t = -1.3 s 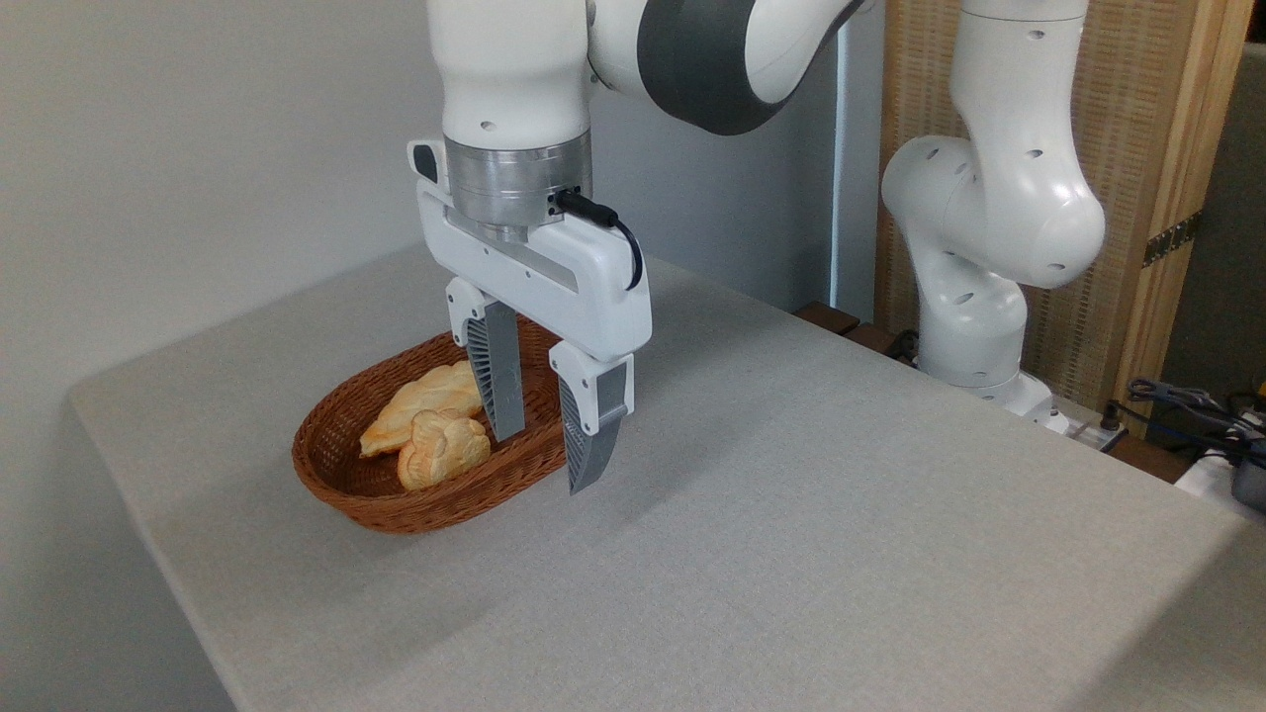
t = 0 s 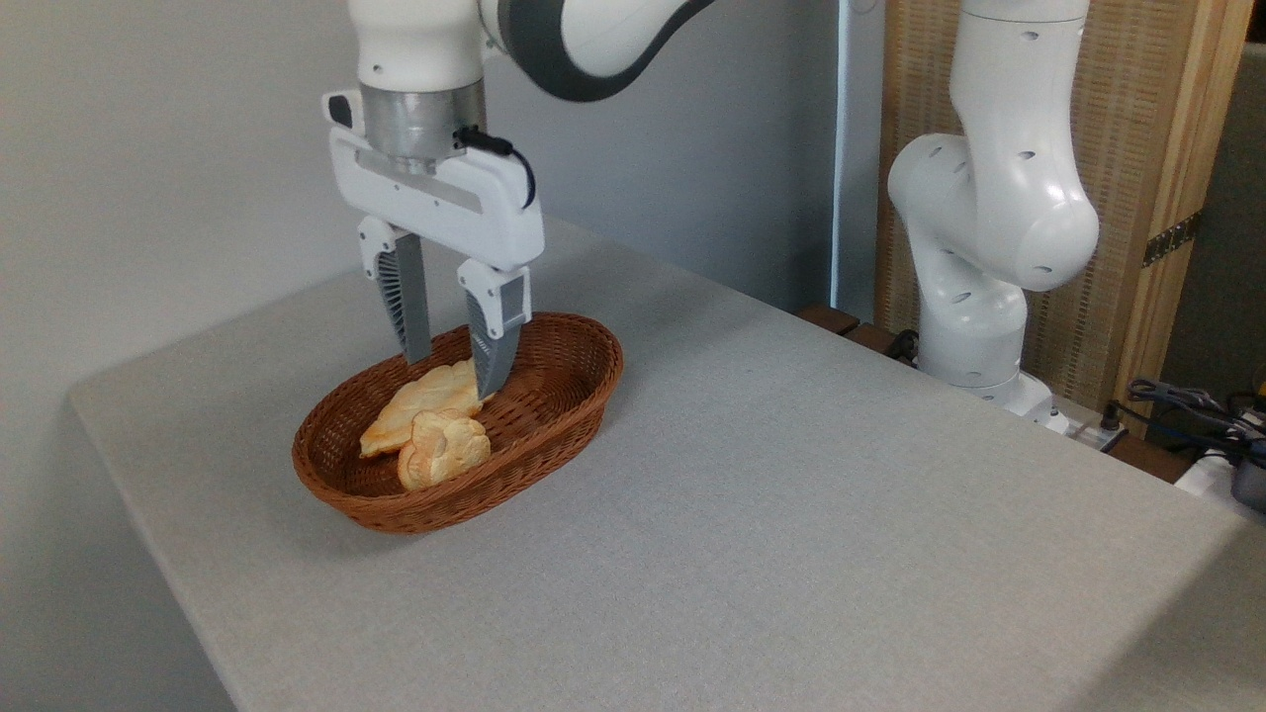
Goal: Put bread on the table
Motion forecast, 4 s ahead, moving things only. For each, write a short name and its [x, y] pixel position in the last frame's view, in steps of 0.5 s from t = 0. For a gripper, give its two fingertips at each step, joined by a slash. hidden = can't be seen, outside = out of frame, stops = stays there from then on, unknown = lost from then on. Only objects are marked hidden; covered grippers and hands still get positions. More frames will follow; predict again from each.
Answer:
round knotted bread roll: [443, 453] [443, 453] [443, 453] [441, 451] [431, 441] [421, 431] [471, 445] [540, 528] [550, 562]
robot gripper: [417, 366]/[485, 400] [412, 387]/[478, 421] [406, 408]/[471, 443] [401, 424]/[461, 458] [400, 415]/[444, 441] [400, 407]/[427, 425] [445, 413]/[479, 441] [508, 498]/[546, 528] [502, 520]/[574, 566]

